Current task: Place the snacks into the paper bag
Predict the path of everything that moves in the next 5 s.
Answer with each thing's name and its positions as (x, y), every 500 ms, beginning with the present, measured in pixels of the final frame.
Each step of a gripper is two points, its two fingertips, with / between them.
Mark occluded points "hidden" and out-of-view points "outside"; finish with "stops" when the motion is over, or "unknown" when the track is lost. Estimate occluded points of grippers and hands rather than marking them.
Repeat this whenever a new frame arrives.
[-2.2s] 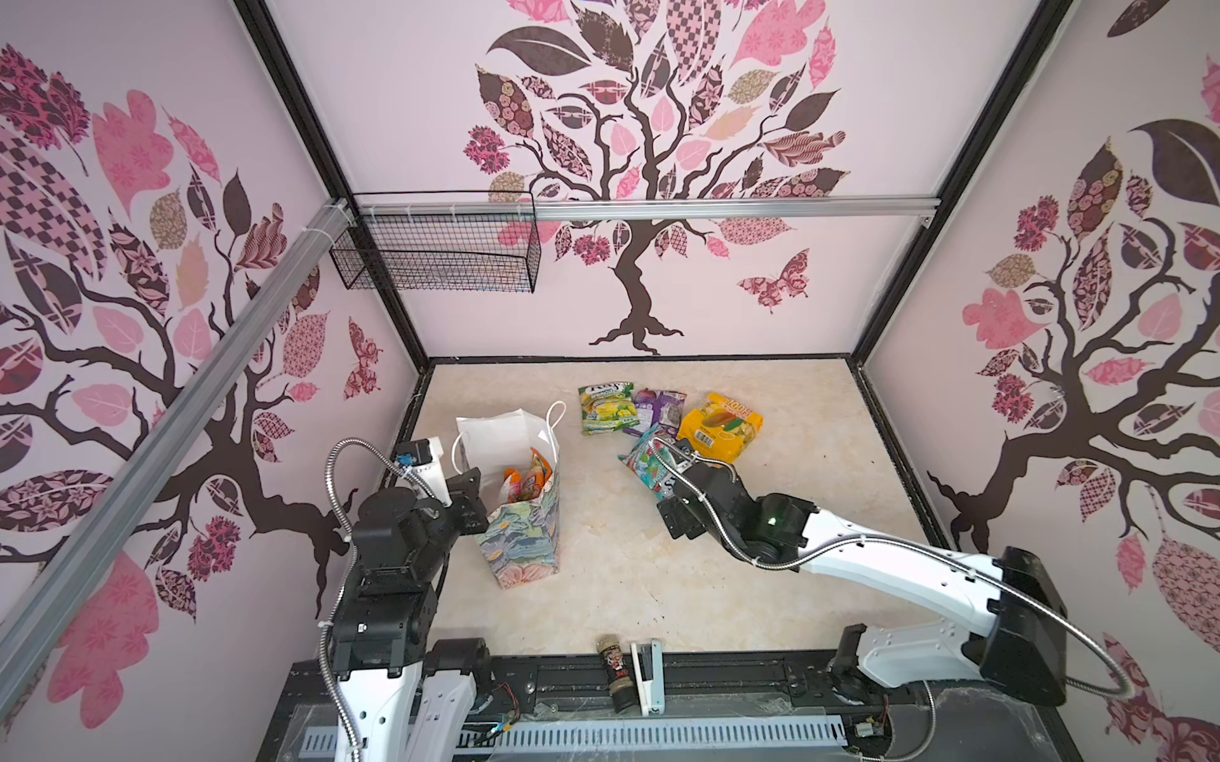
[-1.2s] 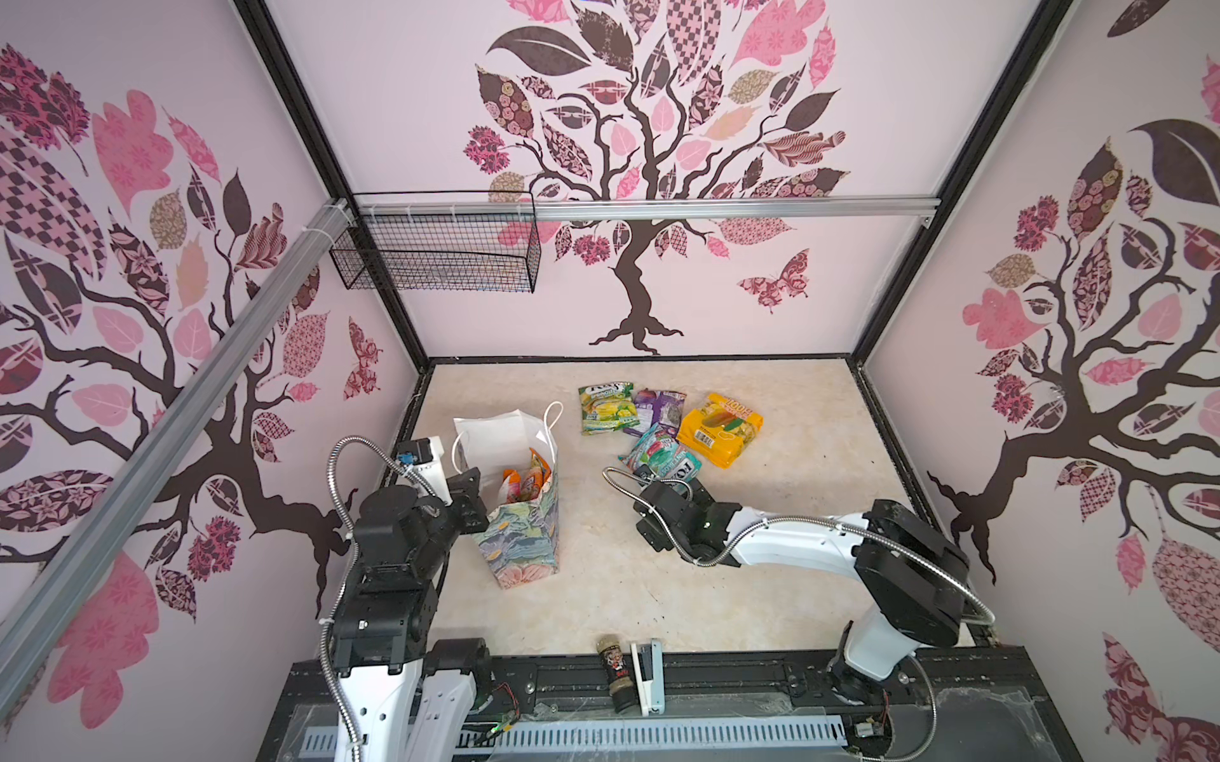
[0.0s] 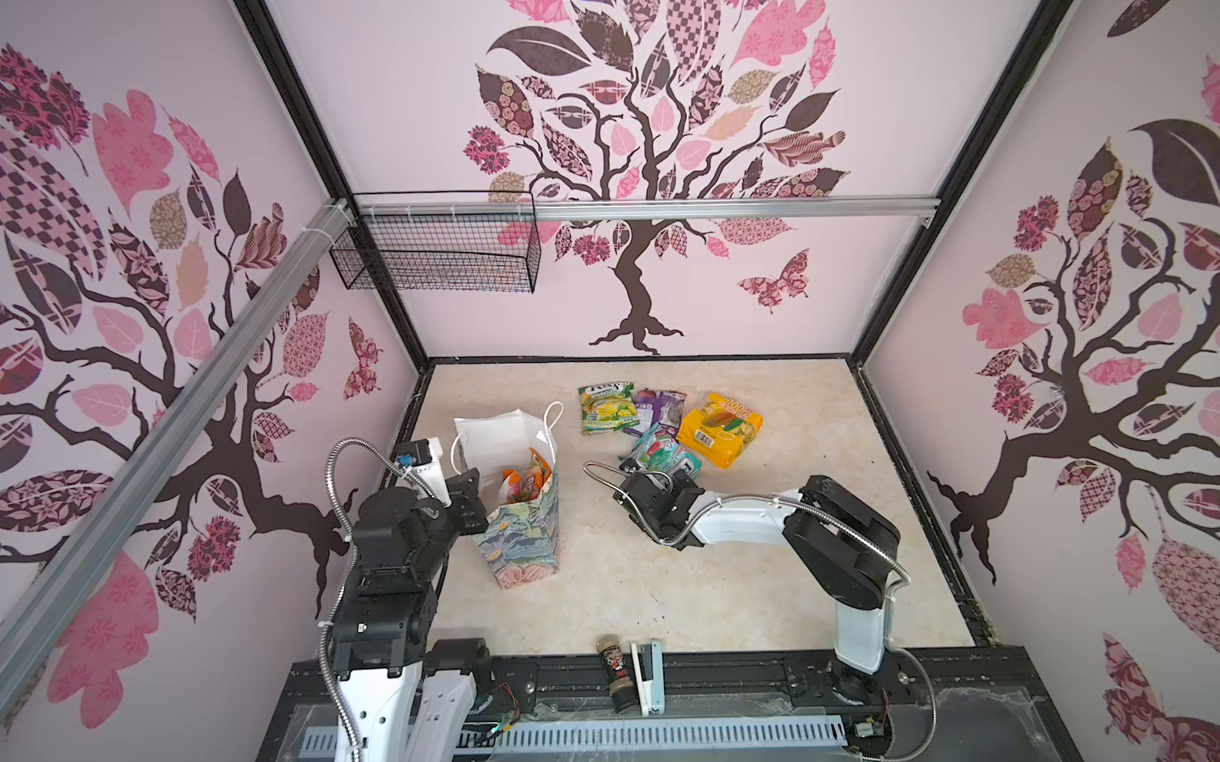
teal candy packet: (660, 457) (660, 457) (660, 457) (661, 457) (657, 462) (648, 471) (647, 481) (646, 485) (631, 490) (614, 488) (594, 483)
right gripper: (623, 484)/(648, 469) (623, 478)/(648, 465) (623, 474)/(646, 463) (631, 469)/(641, 463) (635, 470)/(643, 464) (644, 473)/(651, 467) (661, 474)/(666, 468) (673, 471)/(677, 465) (661, 474)/(665, 468) (649, 467)/(653, 460) (629, 454)/(632, 448)

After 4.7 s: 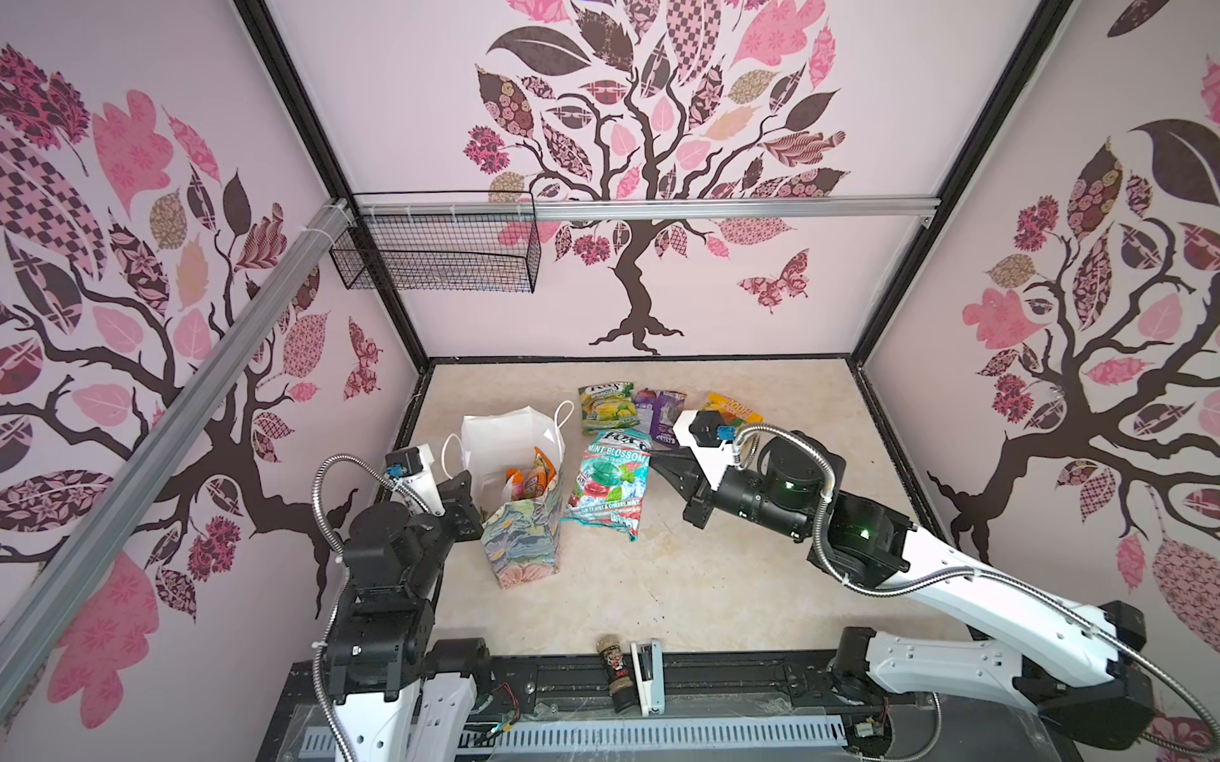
teal candy packet: (608, 484) (585, 482) (560, 471) (534, 460) (509, 450) (504, 464) (510, 472) (516, 477) (520, 480) stops
right gripper: (646, 461)/(650, 453) (618, 450)/(620, 444) (585, 437)/(587, 431) (553, 424)/(555, 418) (520, 411)/(522, 406) (514, 427)/(517, 422) (513, 436)/(518, 429) (523, 441)/(530, 431) (547, 443)/(559, 429) (572, 445)/(589, 426) (594, 438)/(613, 420)

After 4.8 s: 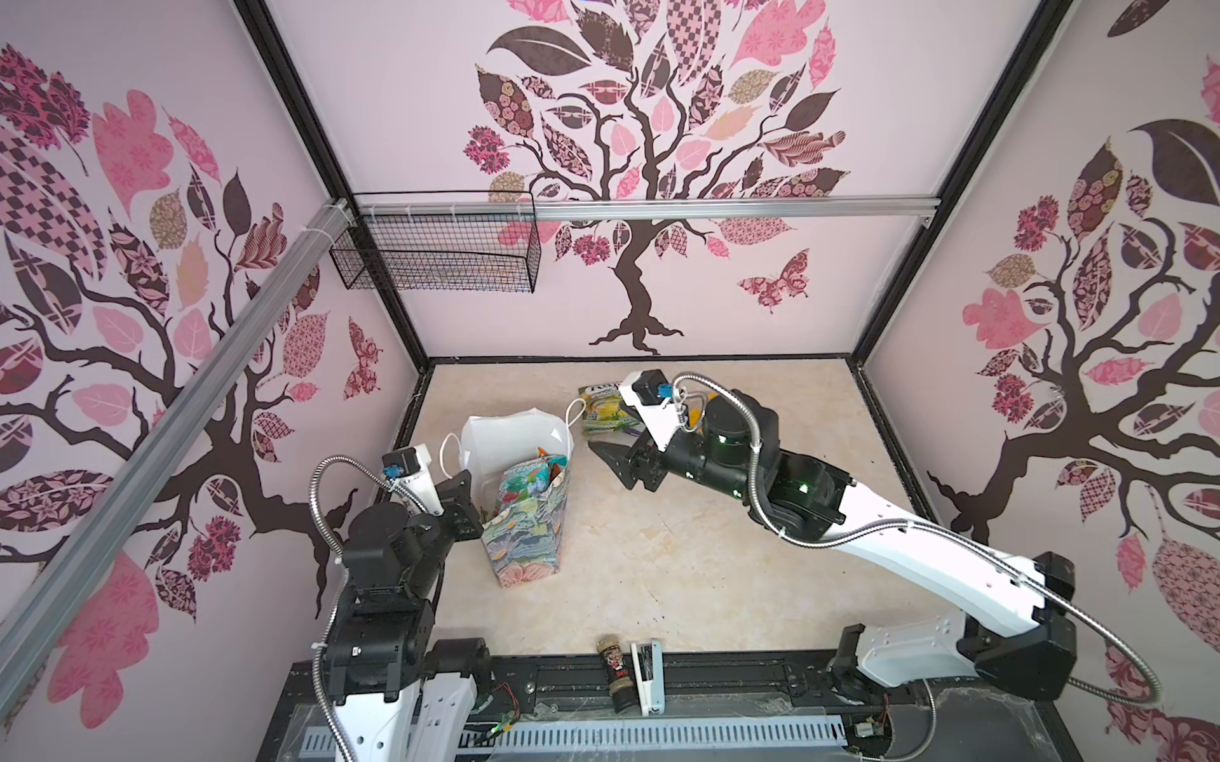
right gripper: (587, 446)/(606, 425) (604, 427)/(624, 412) (623, 412)/(644, 402) (647, 417)/(667, 405) (666, 426)/(683, 413) (671, 433)/(689, 418) (676, 440)/(694, 424) (681, 446)/(698, 429) stops

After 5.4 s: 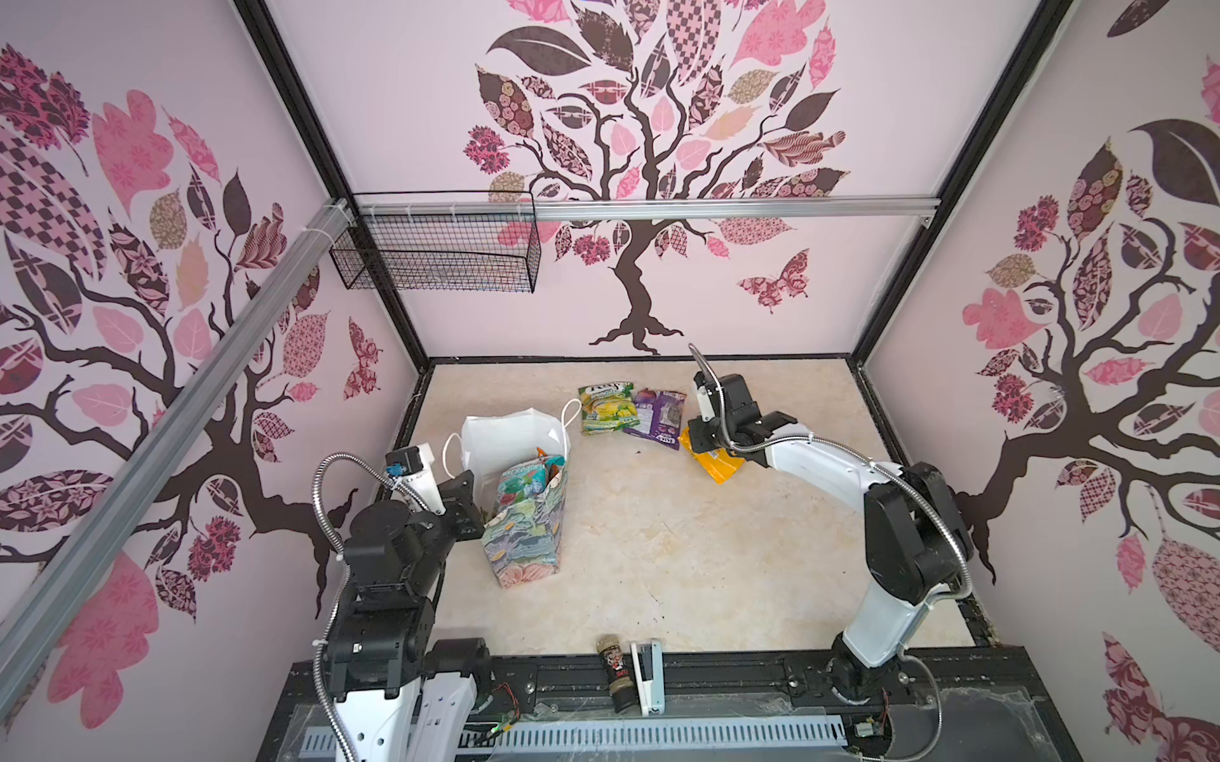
yellow snack pouch: (715, 448) (709, 444) (696, 432) (684, 420) (655, 409) (615, 399) (575, 389) (549, 385) (535, 400) (517, 432) (515, 444)
right gripper: (692, 442)/(698, 432) (694, 434)/(698, 425) (686, 416)/(689, 407) (678, 398)/(680, 390) (650, 383)/(652, 375) (608, 369)/(610, 362) (566, 356)/(568, 348) (539, 350)/(541, 342) (523, 362)/(527, 353) (502, 398)/(508, 391) (501, 418)/(507, 410)

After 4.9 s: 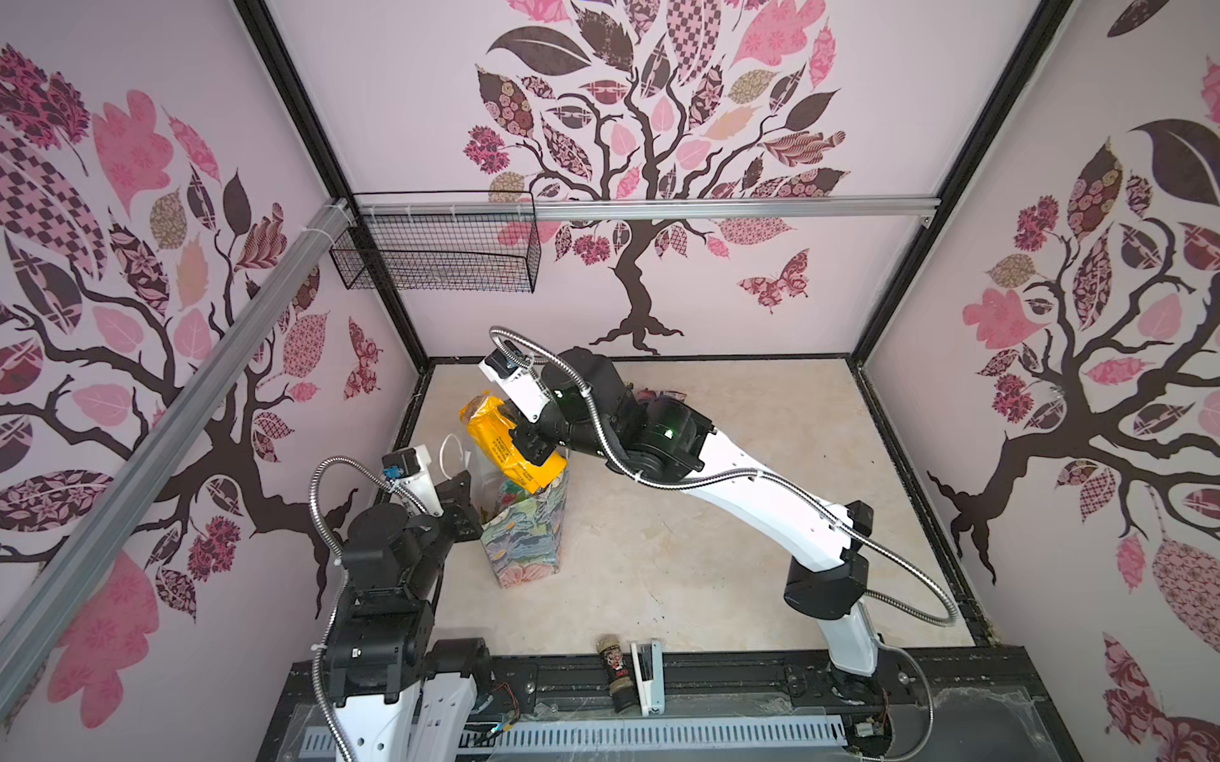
yellow snack pouch: (513, 444) (526, 446) (507, 465) (503, 473) (502, 479) stops
left gripper: (471, 491)/(477, 497) (469, 491)/(475, 497) (469, 491)/(475, 497) (467, 493)/(473, 499) (459, 496)/(465, 502) (457, 465)/(462, 495) (480, 442)/(478, 481) (497, 449)/(489, 481) (501, 453)/(488, 481) (504, 453)/(481, 480) (507, 469)/(484, 486)
right gripper: (499, 413)/(505, 406) (505, 438)/(513, 427) (489, 464)/(502, 451) (492, 479)/(509, 461) (509, 455)/(528, 442) (566, 443)/(584, 429) (556, 447)/(572, 436) (542, 443)/(555, 436) (551, 442)/(559, 437) stops

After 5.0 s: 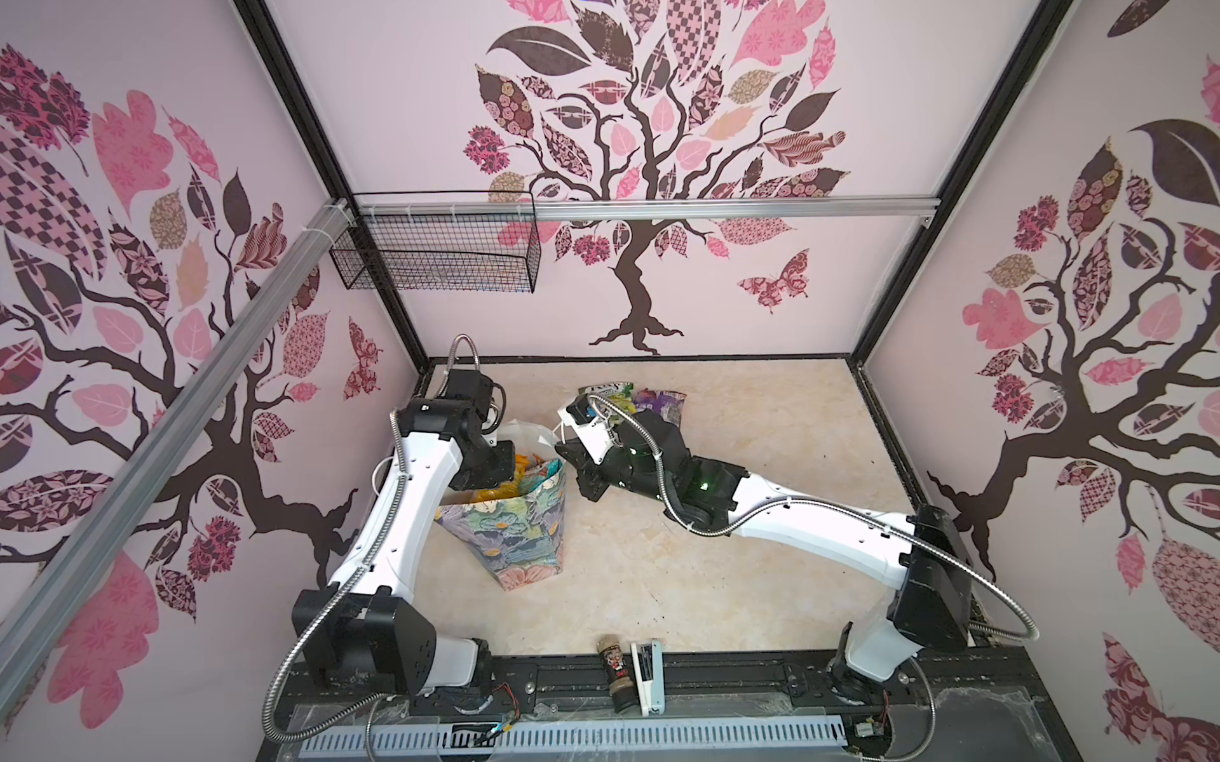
left gripper: (507, 469)/(484, 486) (507, 469)/(484, 486) (457, 467)/(465, 499) (440, 475)/(454, 511) (444, 463)/(459, 501) (435, 466)/(447, 494) (437, 470)/(447, 491) (444, 477)/(451, 490) (444, 484)/(450, 495) (443, 496)/(450, 507) (442, 501)/(450, 512)
right gripper: (553, 448)/(559, 442) (555, 450)/(560, 444) (565, 433)/(575, 426) (560, 448)/(577, 432) (541, 453)/(559, 442) (552, 449)/(560, 442) (580, 449)/(589, 443) (619, 448)/(634, 442) (669, 440)/(685, 432) (652, 450)/(670, 438) (647, 451)/(666, 438)

